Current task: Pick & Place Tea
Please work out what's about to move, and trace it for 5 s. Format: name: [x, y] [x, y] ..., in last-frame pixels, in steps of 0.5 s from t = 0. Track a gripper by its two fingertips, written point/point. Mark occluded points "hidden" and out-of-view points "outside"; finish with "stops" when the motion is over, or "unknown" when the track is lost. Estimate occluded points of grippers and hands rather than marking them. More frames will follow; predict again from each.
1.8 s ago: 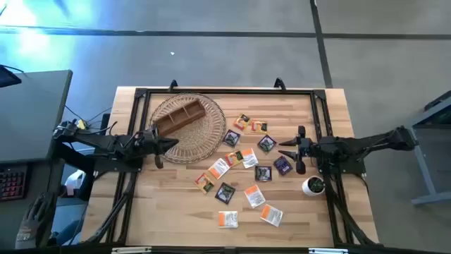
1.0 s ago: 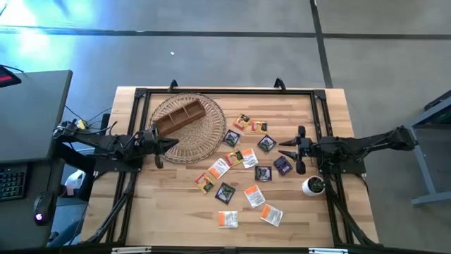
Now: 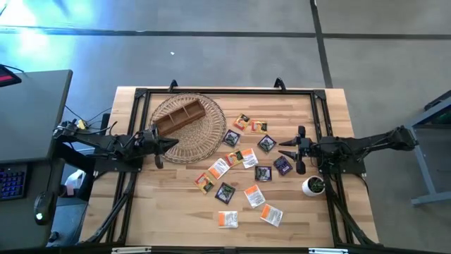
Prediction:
robot's left gripper: [179, 142]/[179, 142] [179, 142]/[179, 142] [179, 142]/[179, 142] [179, 142]/[179, 142] [179, 142]/[179, 142] [179, 142]/[179, 142] [178, 139]/[178, 139] [175, 131]/[175, 131] [173, 128]/[173, 128] [161, 122]/[161, 122] [167, 126]/[168, 131]
robot's right gripper: [278, 151]/[279, 145] [278, 151]/[279, 145] [278, 151]/[279, 145] [278, 151]/[279, 145] [278, 151]/[279, 145] [278, 151]/[279, 145] [279, 145]/[280, 139] [284, 126]/[287, 121] [272, 115]/[276, 111] [266, 114]/[270, 111] [265, 117]/[269, 115]

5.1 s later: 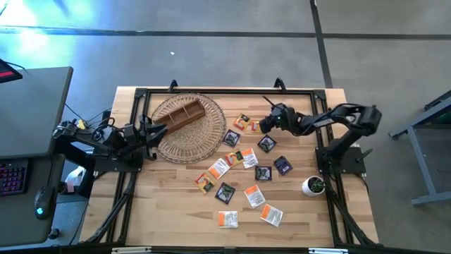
robot's right gripper: [265, 117]/[269, 115] [264, 120]/[268, 118] [263, 125]/[267, 123] [262, 128]/[265, 126] [263, 132]/[266, 129] [258, 131]/[262, 130] [259, 131]/[263, 130] [256, 136]/[257, 131] [260, 135]/[263, 131] stops

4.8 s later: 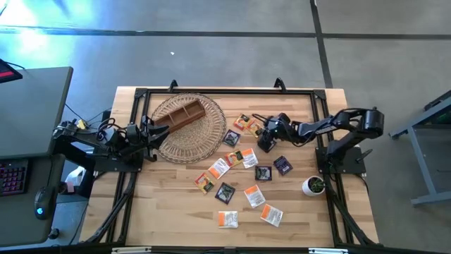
robot's left gripper: [169, 128]/[170, 133] [169, 128]/[170, 133] [169, 128]/[170, 133] [169, 128]/[170, 133] [169, 128]/[170, 133] [169, 128]/[170, 133] [171, 129]/[171, 134] [185, 132]/[186, 136] [215, 127]/[218, 130] [237, 118]/[239, 121] [241, 116]/[244, 119]

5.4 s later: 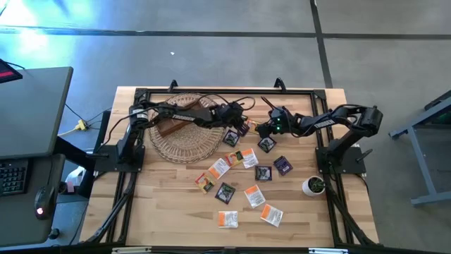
robot's left gripper: [241, 118]/[244, 121] [242, 120]/[245, 123] [253, 120]/[255, 124] [250, 129]/[253, 132] [247, 125]/[250, 129] [245, 120]/[249, 123] [249, 124]/[252, 127] [255, 133]/[258, 136] [256, 133]/[259, 136] [249, 130]/[250, 131] [219, 126]/[219, 126]
robot's right gripper: [259, 129]/[262, 128] [259, 129]/[262, 128] [259, 129]/[262, 128] [260, 129]/[263, 128] [260, 129]/[263, 128] [259, 131]/[262, 129] [258, 130]/[261, 129] [260, 131]/[263, 129] [262, 129]/[262, 129] [260, 125]/[260, 125] [254, 121]/[254, 121]

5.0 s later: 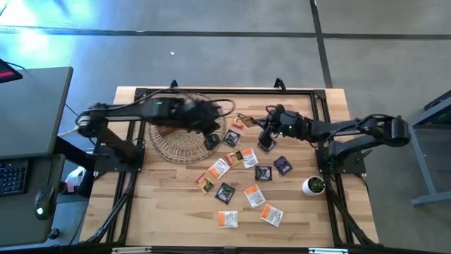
yellow tea packet: [247, 121] [215, 114] [191, 110] [192, 110] stops
robot's left gripper: [219, 126]/[219, 126] [199, 127]/[199, 128] [197, 139]/[197, 139] [194, 140]/[195, 141] [194, 138]/[195, 139] [187, 132]/[188, 133] [175, 128]/[175, 129] [183, 137]/[184, 137] [191, 134]/[192, 135] [195, 132]/[195, 132] [194, 132]/[195, 133]
robot's right gripper: [254, 121]/[254, 121] [218, 114]/[218, 114] [199, 106]/[199, 106] [198, 102]/[197, 101] [200, 95]/[200, 88] [221, 89]/[221, 82] [244, 117]/[242, 112] [242, 112]/[243, 107] [244, 114]/[245, 109] [245, 117]/[247, 112] [244, 125]/[245, 124]

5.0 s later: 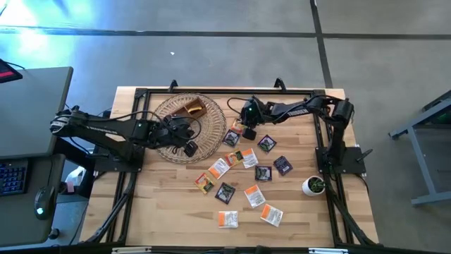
yellow tea packet: [238, 126] [237, 131] [237, 135] [236, 139] [234, 140] [233, 141] [227, 134] [213, 116] [201, 105] [195, 105] [195, 104]
robot's right gripper: [244, 125]/[245, 124] [239, 126]/[239, 126] [241, 129]/[241, 127] [242, 137]/[243, 130] [238, 139]/[240, 135] [237, 134]/[237, 133] [234, 134]/[234, 134] [222, 123]/[222, 123] [202, 102]/[202, 102] [202, 97]/[202, 97] [201, 102]/[201, 102]

